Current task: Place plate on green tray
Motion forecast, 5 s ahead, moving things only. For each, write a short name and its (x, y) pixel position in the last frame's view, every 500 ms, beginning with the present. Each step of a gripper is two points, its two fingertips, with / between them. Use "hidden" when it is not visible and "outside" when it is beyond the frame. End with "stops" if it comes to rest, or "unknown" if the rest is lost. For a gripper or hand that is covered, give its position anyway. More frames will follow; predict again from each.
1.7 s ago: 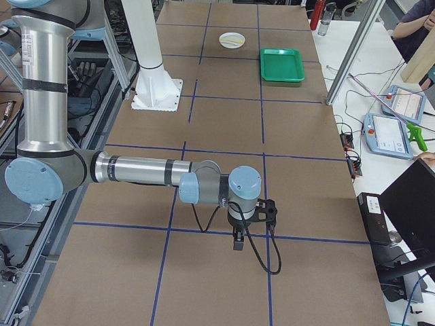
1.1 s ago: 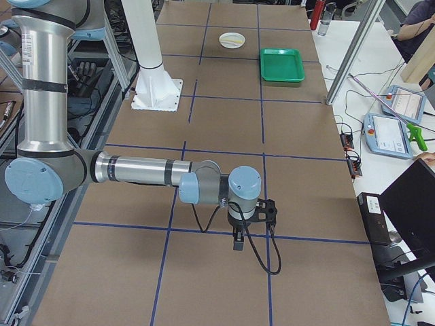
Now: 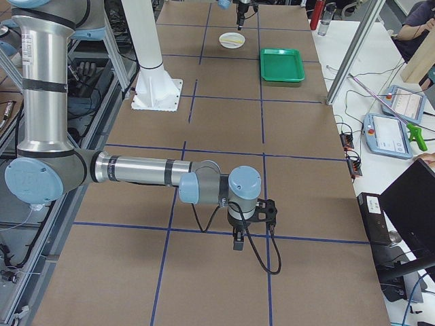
white plate with yellow cutlery: (232, 40) (232, 40) (232, 40) (232, 40) (232, 40) (232, 41) (232, 42) (246, 37) (261, 40) (276, 46) (279, 53)
left gripper: (239, 30)/(239, 26) (236, 34)/(235, 30) (234, 35)/(234, 32) (233, 36)/(233, 33) (233, 36)/(233, 34) (232, 35)/(232, 33) (232, 35)/(232, 33) (244, 30)/(243, 28) (257, 33)/(257, 31) (271, 38)/(270, 36) (274, 45)/(272, 43)

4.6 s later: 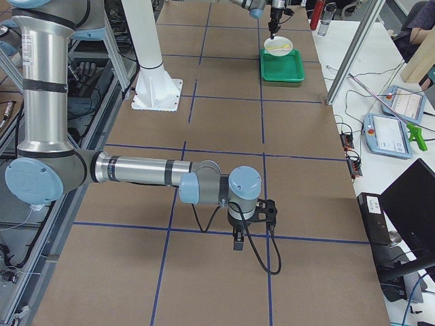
white plate with yellow cutlery: (278, 46) (280, 54) (281, 62) stops
left gripper: (273, 39)/(272, 37) (274, 46)/(272, 43) (276, 54)/(272, 50) (273, 46)/(269, 42) (268, 35)/(264, 30) (251, 21)/(250, 17) (242, 15)/(242, 11) (236, 12)/(236, 8) (230, 9)/(230, 5) outside outside

